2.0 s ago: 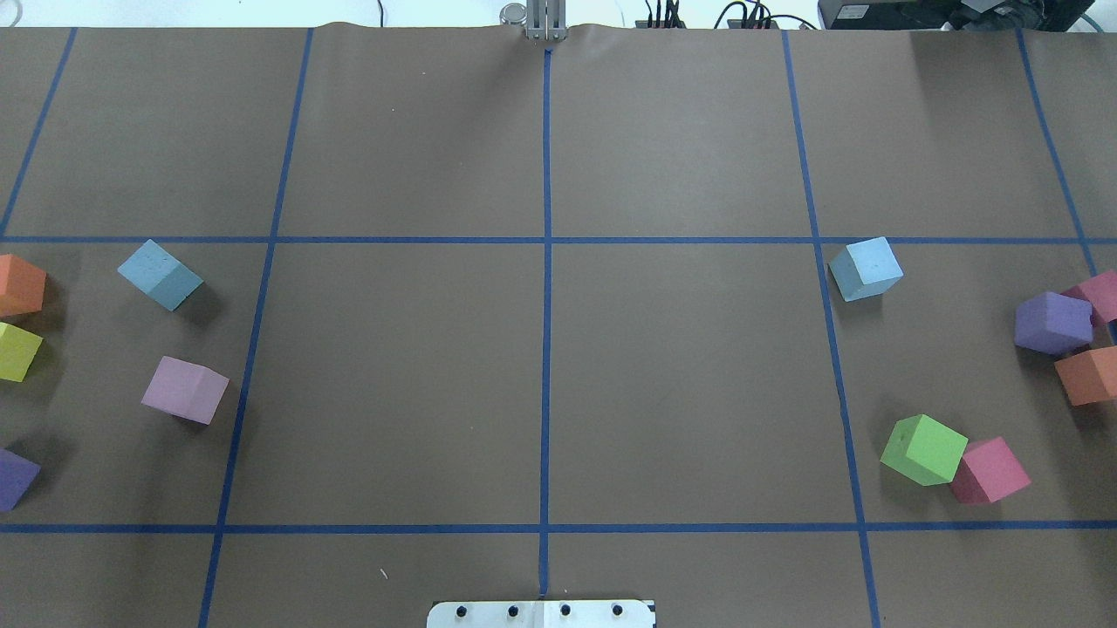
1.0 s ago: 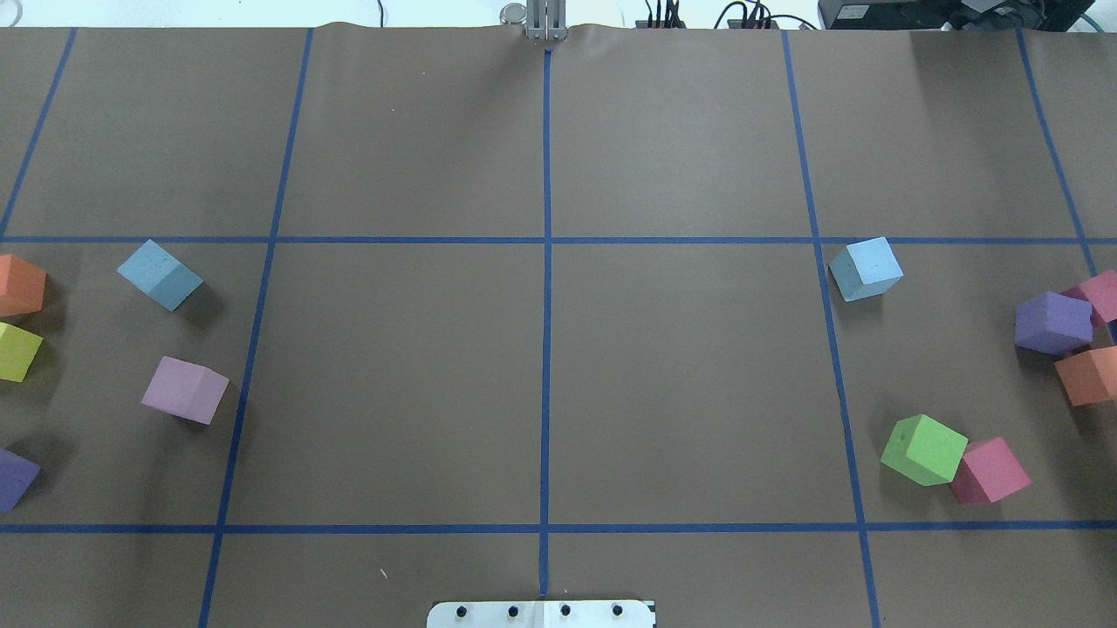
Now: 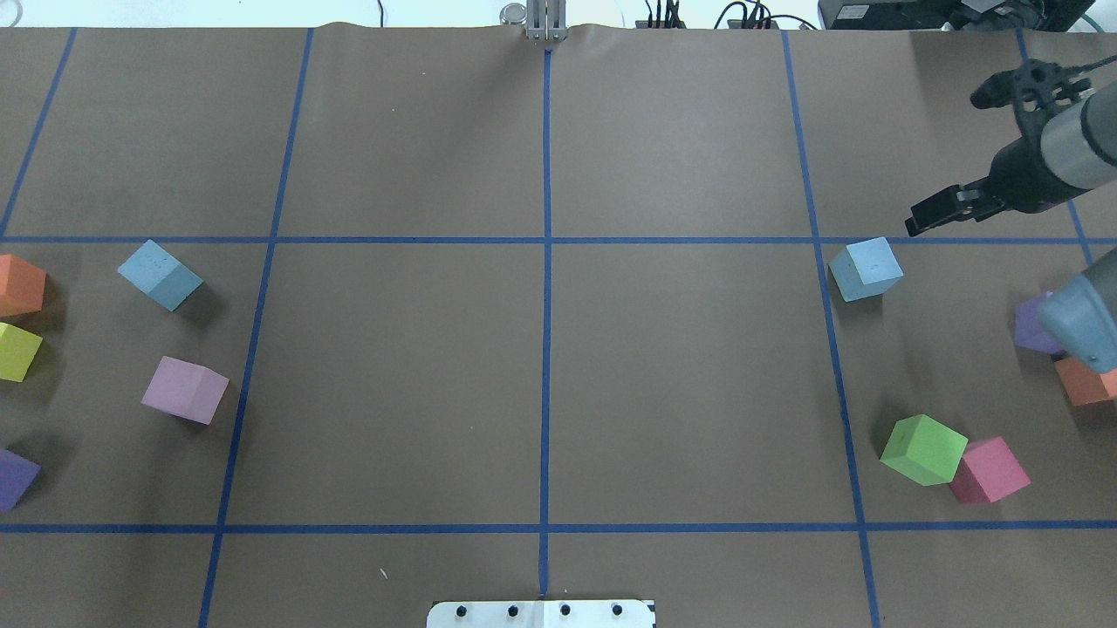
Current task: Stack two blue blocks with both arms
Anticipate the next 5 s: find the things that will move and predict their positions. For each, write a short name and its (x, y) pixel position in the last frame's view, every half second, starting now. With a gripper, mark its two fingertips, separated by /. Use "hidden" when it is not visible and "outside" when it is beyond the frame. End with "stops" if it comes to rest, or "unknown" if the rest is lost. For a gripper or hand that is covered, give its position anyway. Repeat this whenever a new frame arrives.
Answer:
light blue block: (866, 269) (866, 269) (865, 268) (859, 262) (854, 257) (805, 265) (686, 295) (568, 326) (552, 339) stops
robot's right gripper: (914, 227)/(974, 212) (859, 254)/(921, 242) (844, 267)/(904, 255) (845, 282)/(900, 268) (838, 281)/(874, 271) (787, 259)/(825, 251) (634, 280)/(675, 282) (546, 333)/(585, 338) (533, 347)/(572, 351) (524, 343)/(580, 349) (505, 336)/(569, 342)

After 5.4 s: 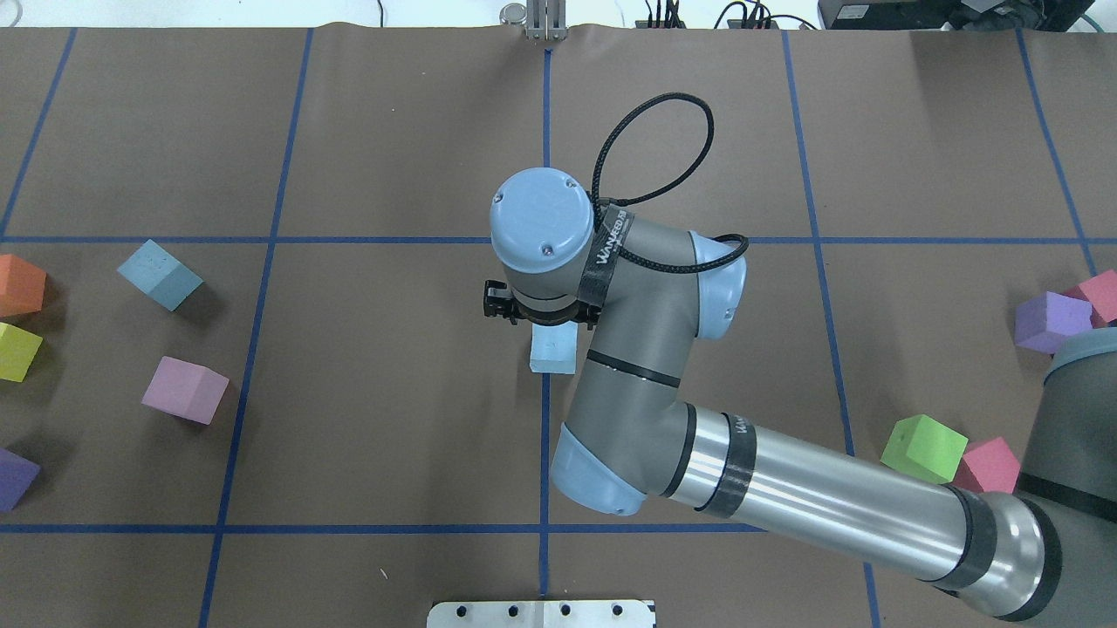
light blue block: (161, 274) (161, 274) (161, 274) (161, 274) (161, 274) (161, 274) (161, 274) (161, 274) (164, 275) (168, 276) (191, 275)
robot's left gripper: outside outside outside outside outside (39, 228)/(91, 251) (137, 232)/(187, 253) (138, 240)/(187, 262) (128, 253)/(176, 275) (145, 267)/(190, 290) (166, 276)/(197, 293)
robot's right gripper: (518, 317)/(586, 321) (594, 209)/(669, 211) (788, 103)/(863, 95) (1041, 120)/(1112, 96) outside outside stops

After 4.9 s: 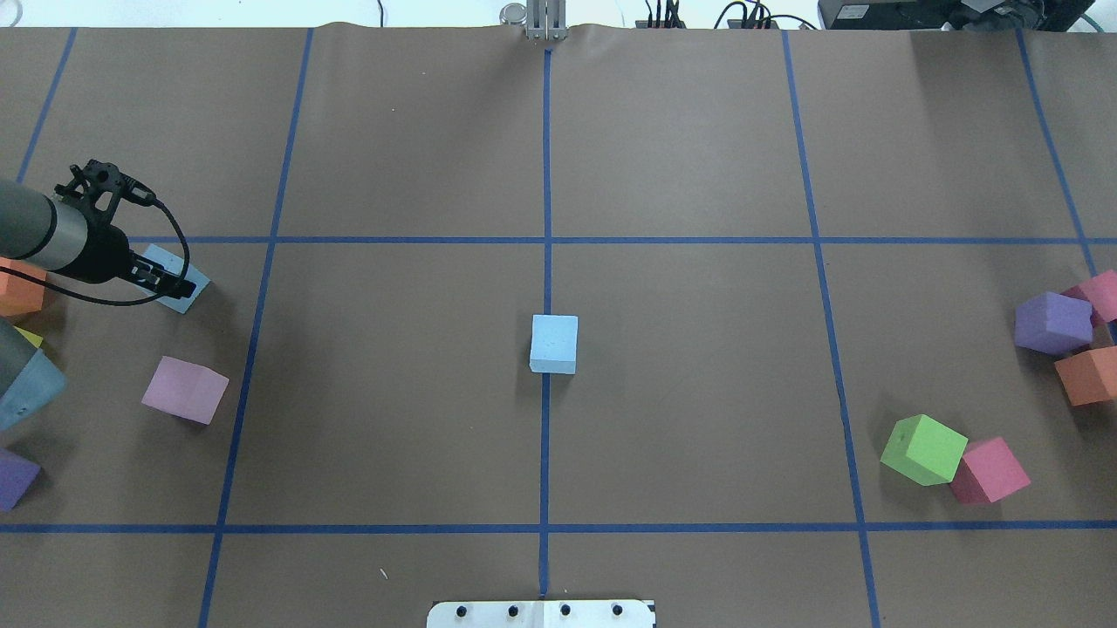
light blue block: (171, 277) (260, 268) (350, 259) (449, 273) (522, 302) (541, 323) (549, 332) stops
robot's left gripper: (160, 274)/(196, 294) (198, 263)/(228, 278) (306, 237)/(344, 246) (443, 272)/(488, 276) (509, 303)/(555, 305) (524, 331)/(570, 335) (532, 332)/(576, 337) (533, 332)/(577, 336) (535, 331)/(579, 335) (528, 330)/(581, 335) (520, 321)/(589, 326)

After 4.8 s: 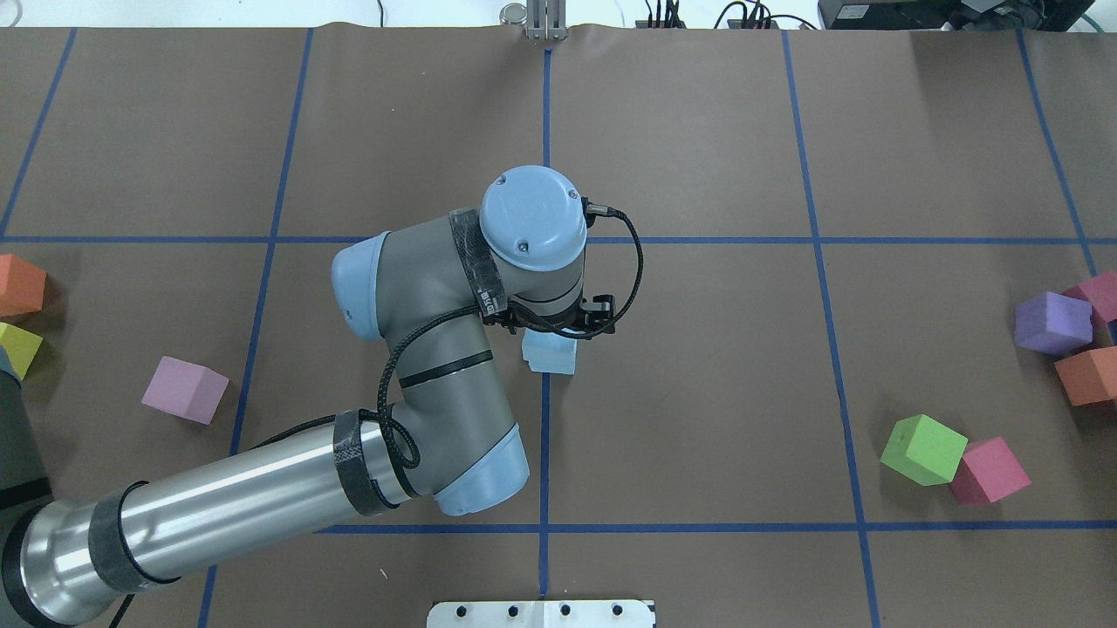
robot's left gripper: (520, 328)/(587, 334) (517, 291)/(589, 295) (380, 205)/(454, 212) (91, 152)/(154, 180) outside outside outside outside outside stops

